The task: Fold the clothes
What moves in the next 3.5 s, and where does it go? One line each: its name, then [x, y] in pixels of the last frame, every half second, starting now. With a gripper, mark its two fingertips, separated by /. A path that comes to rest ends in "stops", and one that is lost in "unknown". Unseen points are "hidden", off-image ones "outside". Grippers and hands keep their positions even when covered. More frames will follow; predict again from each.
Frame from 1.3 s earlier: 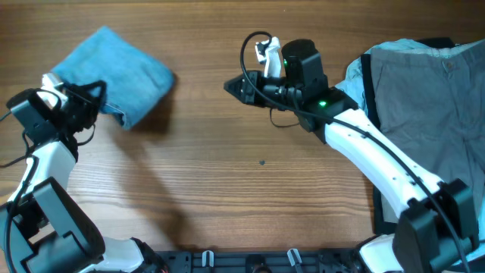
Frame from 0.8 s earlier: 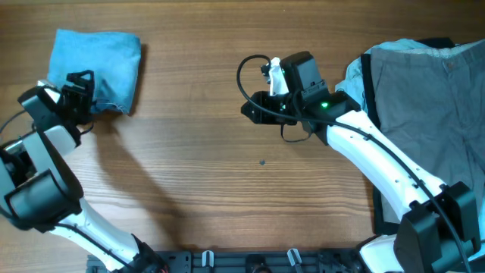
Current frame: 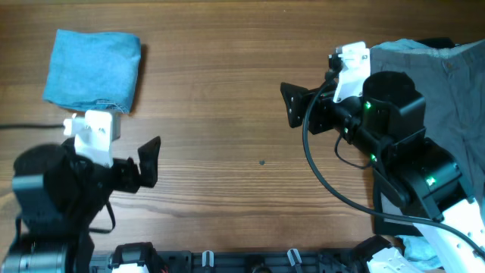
robot's left gripper: [110, 132]/[158, 139] [104, 137]/[154, 144] [104, 137]/[154, 144] [103, 137]/[154, 144] [103, 137]/[154, 144] [98, 125]/[148, 128] [128, 144]/[166, 145] [129, 144]/[167, 145]
robot's right gripper: [282, 86]/[324, 75] [295, 107]/[339, 98] [345, 134]/[392, 126] [329, 143]/[369, 137] stops

